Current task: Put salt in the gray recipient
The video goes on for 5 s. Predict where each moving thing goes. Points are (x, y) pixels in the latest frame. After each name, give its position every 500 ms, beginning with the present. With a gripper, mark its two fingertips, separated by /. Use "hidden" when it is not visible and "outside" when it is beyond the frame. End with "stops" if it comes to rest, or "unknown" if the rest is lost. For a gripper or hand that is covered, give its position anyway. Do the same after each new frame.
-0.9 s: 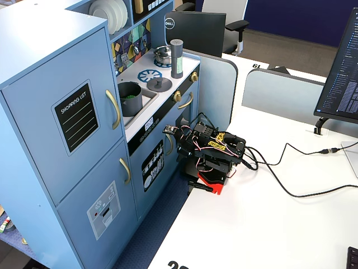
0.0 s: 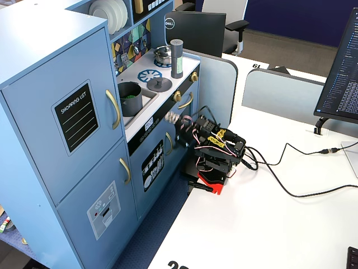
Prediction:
gray cylindrical salt shaker: (177, 59) (177, 59) (177, 59) (177, 59) (175, 58) (172, 58) (160, 60) (143, 66) (126, 71) (121, 74) (121, 77)
black robot gripper: (174, 149)/(177, 147) (180, 101)/(184, 101) (172, 77)/(188, 75) (163, 69)/(186, 64) (161, 64)/(181, 59) (162, 60)/(176, 56) (152, 63)/(161, 56) (136, 70)/(140, 58) (119, 78)/(119, 60) (115, 82)/(114, 62) (114, 84)/(115, 66)

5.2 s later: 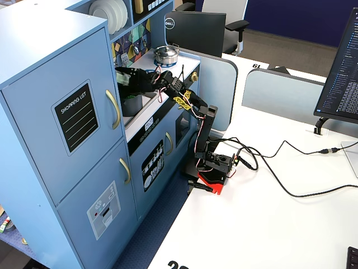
gray cylindrical salt shaker: (121, 79) (123, 79) (121, 66) (157, 34) (163, 42) (170, 51) (176, 59) stops
black robot gripper: (115, 85)/(115, 68) (115, 85)/(117, 69) (116, 72)/(114, 54) (147, 35)/(161, 34) (154, 44)/(167, 42) (161, 53)/(174, 50) (168, 62)/(181, 58) (165, 66)/(183, 62) (172, 93)/(180, 91) (175, 145)/(177, 144) (177, 161)/(180, 160)

